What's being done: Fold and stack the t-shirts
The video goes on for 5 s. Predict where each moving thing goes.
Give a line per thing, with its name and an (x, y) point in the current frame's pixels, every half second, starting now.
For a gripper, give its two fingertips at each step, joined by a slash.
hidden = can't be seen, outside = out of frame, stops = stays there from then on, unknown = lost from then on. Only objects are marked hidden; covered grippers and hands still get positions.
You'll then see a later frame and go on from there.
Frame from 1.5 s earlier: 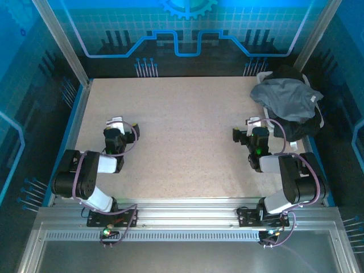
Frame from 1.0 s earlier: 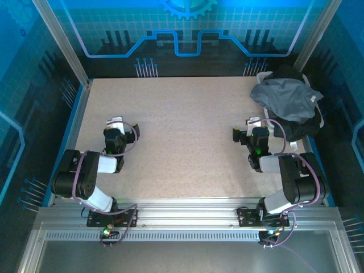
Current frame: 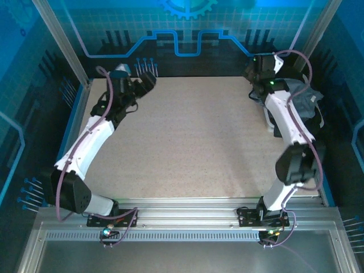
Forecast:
grey t-shirt: (287, 100) (280, 94) (274, 88) (217, 116) (189, 131) (189, 131) (189, 131) (177, 128) (156, 138) (155, 138) (159, 131)
robot's left gripper: (138, 88)/(151, 77) (158, 103)/(163, 97) (158, 103)/(162, 99) (147, 106)/(152, 101) (156, 133)/(166, 126) (192, 152)/(206, 157) (196, 145)/(197, 145) (143, 99)/(143, 99) (107, 127)/(107, 127) (112, 125)/(112, 124) (117, 105)/(117, 105)
robot's right gripper: (251, 70)/(267, 82) (263, 97)/(263, 97) (274, 57)/(274, 57) (189, 65)/(196, 68) (196, 104)/(208, 108) (244, 127)/(255, 135) (243, 128)/(253, 136) (228, 127)/(239, 134) (204, 135)/(214, 144) (207, 145)/(207, 145) (217, 119)/(217, 119)

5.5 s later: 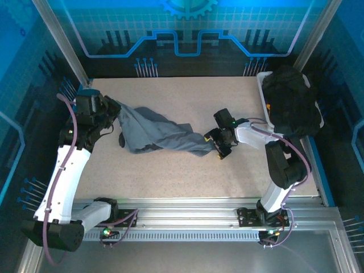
grey t-shirt: (158, 131) (157, 129) (159, 121) (171, 101) (173, 107) (173, 120) (173, 122) (173, 122) (173, 123) (175, 124) (176, 120)
robot's left gripper: (116, 105)/(116, 105) (116, 103)/(116, 103) (109, 92)/(109, 92) (86, 62)/(86, 62) (109, 43)/(109, 43) (121, 84)/(127, 76) (102, 138)/(107, 131) (108, 138)/(114, 131) (113, 137)/(114, 137) (119, 140)/(119, 140) (119, 140)/(119, 140)
robot's right gripper: (208, 141)/(217, 154) (209, 147)/(209, 148) (220, 107)/(220, 107) (263, 78)/(263, 78) (252, 58)/(252, 58) (227, 84)/(236, 89) (222, 141)/(230, 146) (223, 145)/(232, 150) (227, 145)/(235, 151) (234, 157)/(241, 165) (226, 155)/(233, 162)

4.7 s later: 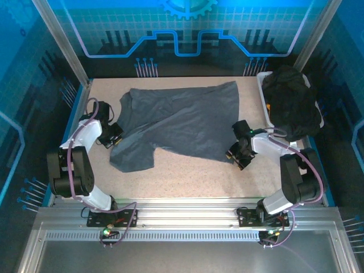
grey t-shirt: (176, 125) (176, 118) (175, 111) (171, 98) (178, 107) (177, 64) (182, 89) (186, 118) (186, 120) (186, 122) (182, 126)
robot's left gripper: (119, 140)/(119, 140) (119, 140)/(119, 140) (121, 126)/(121, 126) (91, 75)/(91, 75) (80, 39)/(80, 38) (89, 16)/(89, 16) (93, 82)/(94, 81) (122, 155)/(128, 145) (151, 187)/(160, 180) (162, 187)/(164, 186) (129, 174)/(129, 174)
robot's right gripper: (230, 158)/(237, 165) (228, 159)/(232, 162) (229, 125)/(229, 125) (261, 74)/(261, 74) (274, 50)/(274, 50) (268, 28)/(268, 28) (278, 83)/(278, 84) (247, 139)/(257, 147) (242, 141)/(252, 147) (242, 144)/(253, 150) (244, 153)/(255, 159)

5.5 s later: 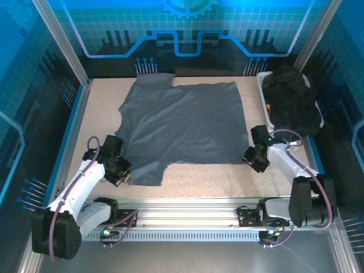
grey t-shirt: (181, 127) (181, 127) (180, 127) (180, 136) (180, 131) (181, 125) (181, 122) stops
robot's left gripper: (127, 176)/(127, 176) (129, 175)/(130, 175) (129, 174)/(129, 173) (126, 188)/(126, 188) (135, 152)/(135, 152) (133, 128)/(133, 128) (128, 125)/(128, 125) (129, 121)/(129, 121) (130, 118)/(130, 117) (120, 145)/(126, 138) (119, 157)/(123, 150)
robot's right gripper: (246, 162)/(253, 167) (248, 162)/(252, 166) (250, 161)/(250, 161) (253, 172)/(253, 172) (251, 161)/(251, 161) (249, 143)/(249, 143) (248, 136)/(248, 136) (247, 134)/(247, 134) (243, 129)/(246, 132) (244, 136)/(254, 142) (244, 145)/(252, 152)

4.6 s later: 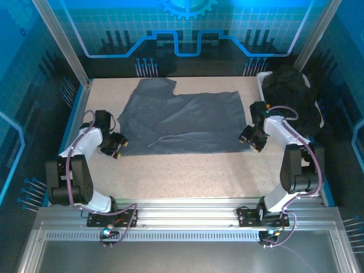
grey t-shirt: (181, 121) (181, 121) (181, 121) (180, 140) (181, 144) stops
robot's left gripper: (120, 153)/(125, 146) (120, 156)/(123, 151) (119, 150)/(119, 150) (115, 174)/(115, 174) (110, 182)/(114, 169) (139, 178)/(143, 166) (147, 174)/(148, 168) (150, 161)/(150, 161) (158, 143)/(158, 143) (166, 142)/(167, 142) (158, 141)/(167, 138)
robot's right gripper: (243, 142)/(253, 148) (244, 147)/(252, 153) (247, 148)/(247, 148) (252, 171)/(252, 171) (250, 169)/(258, 176) (205, 145)/(213, 149) (203, 145)/(209, 148) (206, 144)/(211, 147) (208, 144)/(213, 146) (209, 144)/(213, 146) (213, 145)/(218, 148)

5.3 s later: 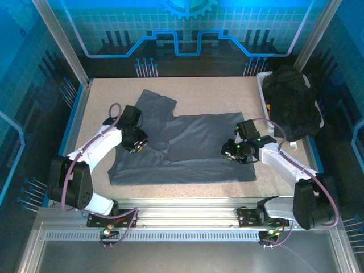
grey t-shirt: (181, 145) (177, 145) (169, 145) (168, 145) (168, 145) (168, 145) (168, 146) (168, 146) (168, 146) (168, 147) (168, 150)
robot's left gripper: (141, 147)/(144, 145) (130, 162)/(131, 160) (116, 143)/(120, 137) (126, 102)/(130, 97) (127, 96)/(132, 90) (135, 100)/(141, 95) (138, 104)/(138, 104) (138, 98)/(138, 98) (137, 103)/(137, 103) (135, 103)/(135, 103) (119, 115)/(119, 115)
robot's right gripper: (222, 153)/(226, 155) (213, 170)/(217, 171) (201, 157)/(208, 159) (206, 113)/(213, 116) (210, 119)/(218, 123) (212, 118)/(219, 122) (220, 116)/(228, 120) (228, 111)/(234, 114) (225, 112)/(229, 114) (228, 114)/(228, 114) (232, 115)/(232, 115)

